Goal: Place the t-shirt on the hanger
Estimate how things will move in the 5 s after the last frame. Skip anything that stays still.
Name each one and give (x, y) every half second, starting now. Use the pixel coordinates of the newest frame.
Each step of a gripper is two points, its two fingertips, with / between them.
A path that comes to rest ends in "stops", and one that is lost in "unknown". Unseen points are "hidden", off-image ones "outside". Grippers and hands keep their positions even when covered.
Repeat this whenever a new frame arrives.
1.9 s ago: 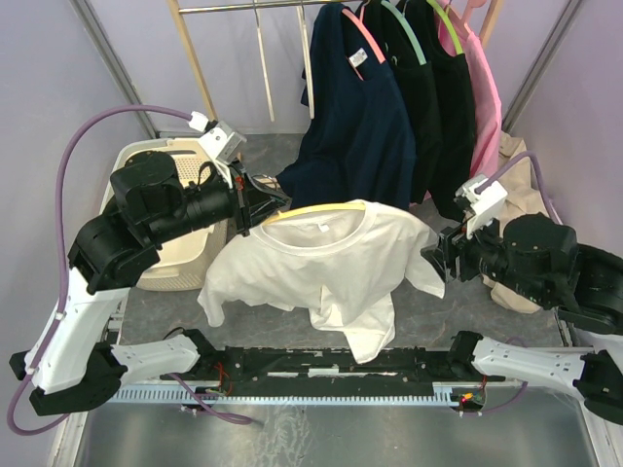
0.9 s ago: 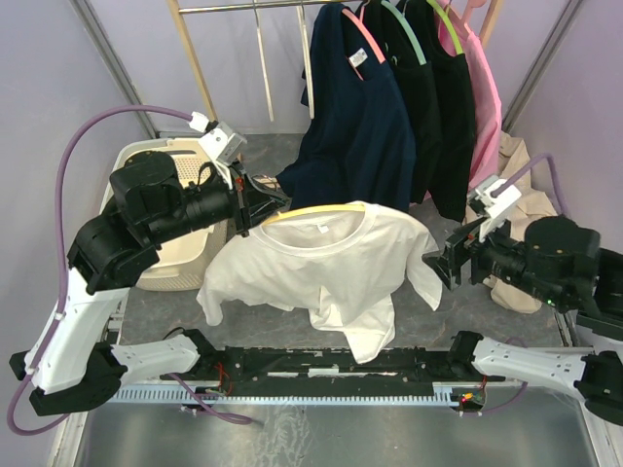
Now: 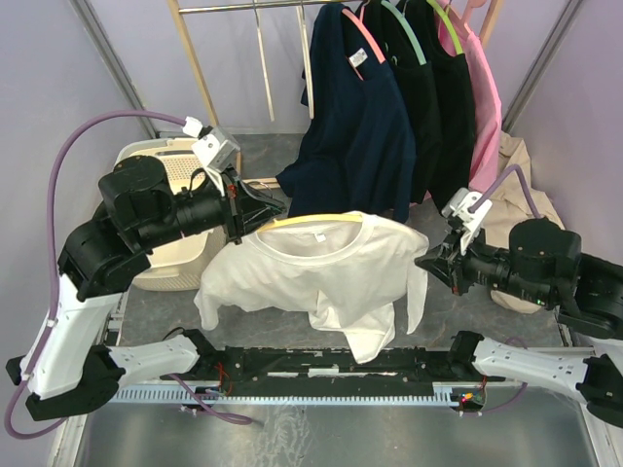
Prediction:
white t-shirt: (317, 273) (323, 272) (323, 272) (323, 273) (325, 273) (327, 275) (326, 272) (324, 266) (327, 259) stops
yellow hanger: (309, 222) (307, 220) (303, 220) (307, 220) (308, 220) (308, 222) (310, 218) (315, 207) (329, 192) (338, 186) (340, 184)
robot's left gripper: (286, 207)/(286, 207) (284, 206)/(284, 206) (281, 206)/(281, 206) (284, 205)/(284, 205) (287, 205)/(287, 205) (287, 207)/(287, 207) (293, 203)/(293, 203) (291, 198)/(291, 198) (315, 177)/(315, 177) (324, 173)/(324, 173) (326, 172)/(326, 172)
robot's right gripper: (416, 258)/(416, 258) (426, 244)/(426, 244) (433, 248)/(433, 248) (429, 253)/(429, 253) (423, 245)/(423, 245) (431, 252)/(431, 252) (414, 251)/(414, 251) (459, 249)/(474, 236) (390, 250)/(400, 238) (335, 227)/(348, 216) (303, 223)/(315, 213)

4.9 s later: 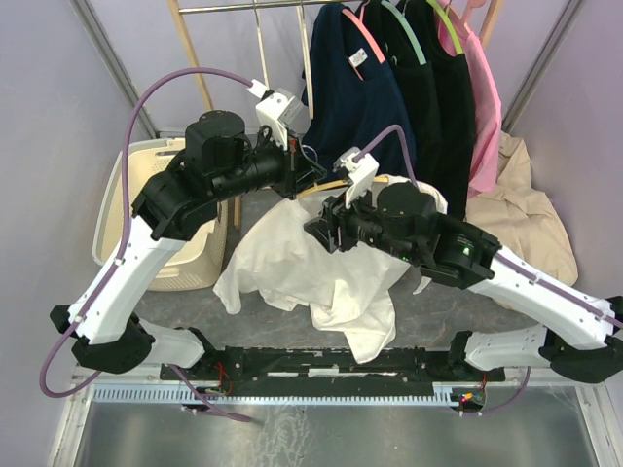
white t-shirt: (330, 256) (331, 256) (331, 254) (330, 256) (328, 265) (326, 273) (324, 280) (321, 286) (323, 287) (334, 283) (350, 275)
yellow hanger: (340, 185) (341, 183) (338, 182) (333, 187) (326, 202) (320, 217) (317, 226) (314, 233) (314, 233) (329, 226) (357, 208)
robot's left gripper: (326, 172)/(326, 172) (327, 171)/(327, 171) (326, 170)/(326, 170) (324, 170)/(324, 170) (320, 182)/(320, 182) (317, 199)/(317, 199) (317, 206)/(317, 206) (317, 213)/(317, 213) (313, 210)/(314, 211) (292, 180)/(301, 188) (268, 167)/(294, 185)
robot's right gripper: (307, 224)/(321, 212) (292, 218)/(293, 217) (270, 226)/(270, 226) (255, 248)/(267, 230) (347, 255)/(361, 223) (422, 247)/(443, 218) (392, 256)/(397, 247) (377, 267)/(381, 256) (376, 262)/(377, 259) (391, 267)/(392, 265) (420, 252)/(422, 250)

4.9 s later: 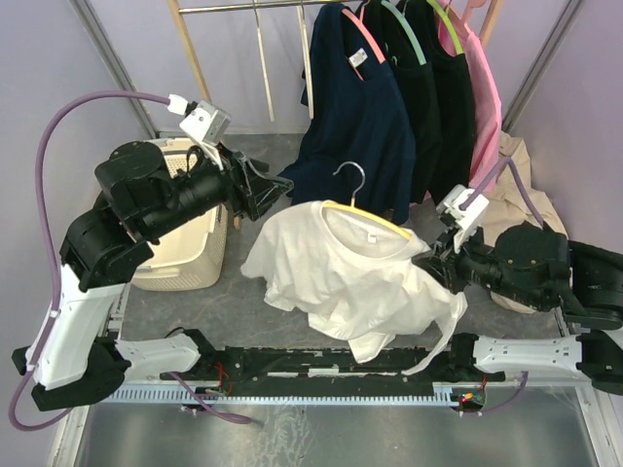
white t-shirt: (350, 278) (346, 249) (342, 220) (337, 183) (334, 159) stops
yellow hanger: (357, 214) (352, 162) (347, 110) (344, 62) (342, 33) (339, 35) stops
robot's left gripper: (271, 167)/(293, 183) (261, 186)/(289, 202) (259, 193)/(287, 209) (255, 195)/(282, 212) (255, 198)/(282, 215) (254, 200)/(281, 217) (254, 203)/(281, 219) (253, 204)/(279, 219) (257, 203)/(284, 217) (267, 200)/(299, 212) (266, 212)/(299, 217)
robot's right gripper: (415, 255)/(417, 253) (448, 216)/(451, 215) (404, 169)/(407, 168) (386, 108)/(389, 107) (376, 85)/(379, 84) (368, 81)/(371, 80) (359, 86)/(365, 85) (356, 88)/(391, 80) (382, 95)/(428, 85) (425, 144)/(471, 134) (427, 210)/(468, 199)

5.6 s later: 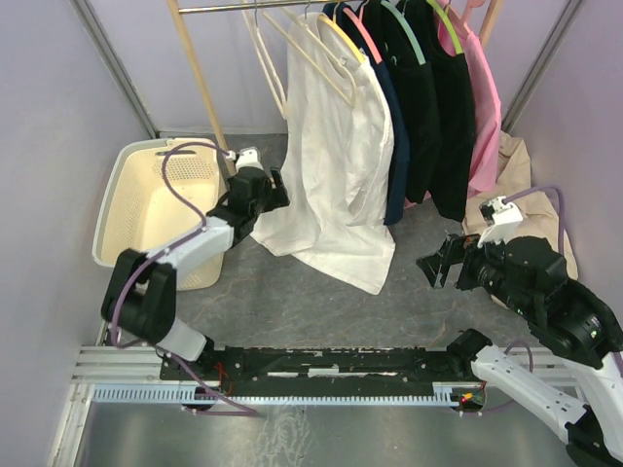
white t-shirt: (332, 163) (331, 163) (331, 163) (327, 155) (324, 148) stops
cream laundry basket: (164, 214) (164, 214) (164, 214) (164, 214) (164, 214) (164, 214) (164, 214) (164, 214) (151, 215) (139, 214) (133, 211)
robot's left gripper: (257, 197)/(284, 191) (268, 168)/(293, 165) (288, 165)/(288, 165) (284, 118)/(284, 118) (281, 89)/(281, 89) (277, 150)/(283, 149) (253, 157)/(276, 149) (232, 193)/(259, 184) (216, 222)/(245, 212) (202, 231)/(232, 223) (202, 223)/(231, 219)
robot's right gripper: (419, 258)/(453, 252) (417, 269)/(450, 263) (412, 272)/(445, 267) (410, 272)/(443, 266) (413, 273)/(446, 267) (417, 273)/(450, 268) (434, 260)/(472, 258) (432, 249)/(471, 246) (433, 239)/(469, 241) (455, 235)/(487, 246) (453, 227)/(484, 239)

